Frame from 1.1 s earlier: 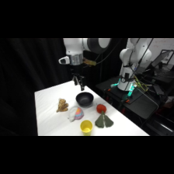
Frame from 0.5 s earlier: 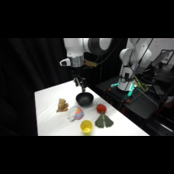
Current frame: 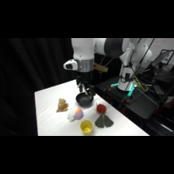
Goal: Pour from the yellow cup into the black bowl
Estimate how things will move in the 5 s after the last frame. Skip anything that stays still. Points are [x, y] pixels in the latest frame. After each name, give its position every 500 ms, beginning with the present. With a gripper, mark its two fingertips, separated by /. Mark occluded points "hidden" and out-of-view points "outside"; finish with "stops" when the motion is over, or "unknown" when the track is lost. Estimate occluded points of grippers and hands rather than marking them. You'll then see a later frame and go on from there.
yellow cup: [86, 128] [86, 128] [86, 128] [86, 128] [87, 128] [85, 125] [81, 116] [78, 100] [81, 94] [84, 90] [85, 92]
gripper: [81, 92]/[89, 99] [87, 107]/[99, 119] [84, 119]/[95, 131] [87, 124]/[97, 136] [90, 130]/[94, 136] [90, 132]/[90, 132] [82, 120]/[83, 120] [82, 102]/[82, 102] [83, 94]/[83, 94] [87, 90]/[87, 90] [88, 93]/[89, 93]

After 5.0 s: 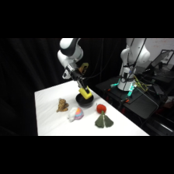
yellow cup: [85, 92] [85, 96] [83, 99] [80, 103] [77, 106] [76, 110] [79, 114] [83, 121] [83, 123] stops
gripper: [88, 93]/[89, 93] [88, 96]/[89, 96] [84, 98]/[84, 97] [81, 100]/[81, 101] [82, 110]/[82, 110] [78, 114]/[78, 114] [82, 118]/[82, 118] [87, 125]/[87, 126] [87, 128]/[87, 128] [84, 125]/[89, 130] [79, 116]/[89, 126]

